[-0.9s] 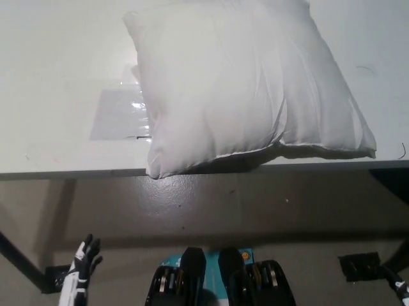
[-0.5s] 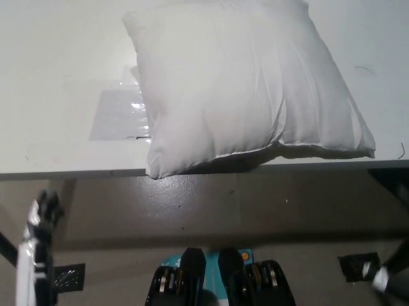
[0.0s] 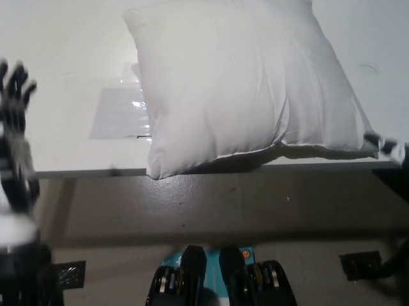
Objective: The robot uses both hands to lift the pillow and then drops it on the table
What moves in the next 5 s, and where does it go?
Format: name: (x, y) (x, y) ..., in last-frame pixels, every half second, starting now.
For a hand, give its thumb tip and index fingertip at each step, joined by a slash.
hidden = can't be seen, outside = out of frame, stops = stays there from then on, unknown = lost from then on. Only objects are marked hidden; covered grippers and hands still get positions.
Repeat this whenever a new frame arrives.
white pillow: (242, 80) (242, 80) (242, 80) (245, 78) (252, 78) (257, 71) (255, 64) (252, 64) (254, 45) (267, 16) (271, 5)
left hand: (8, 96)/(3, 61) outside (102, 40)/(104, 14) (125, 62)/(125, 56) (150, 76)/(147, 83) (174, 62)/(171, 78) (178, 53)/(173, 70) (180, 57)/(175, 75) (171, 34)/(168, 56) outside outside
right hand: (365, 136)/(408, 73) (351, 38)/(406, 0) (317, 25)/(371, 0) (318, 67)/(363, 43) (321, 96)/(363, 74) (328, 85)/(362, 70) (328, 68)/(354, 55) (323, 64)/(347, 52) (323, 32)/(351, 14) outside outside

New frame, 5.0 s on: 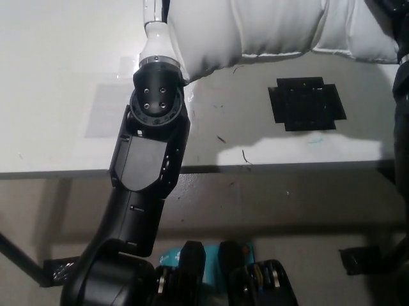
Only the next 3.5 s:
white pillow: (271, 5) (262, 45) (260, 70) (259, 70) (258, 68) (254, 72) stops
left hand: outside (169, 0)/(164, 1) (165, 78)/(163, 84) (143, 96)/(144, 84) (90, 112)/(89, 84) (81, 238)/(84, 216) (82, 268)/(89, 244) (80, 269)/(86, 245)
right hand: outside (288, 45)/(332, 0) (265, 99)/(298, 58) (279, 114)/(315, 64) (327, 153)/(372, 85) outside (393, 279)/(408, 268) (396, 276)/(408, 267)

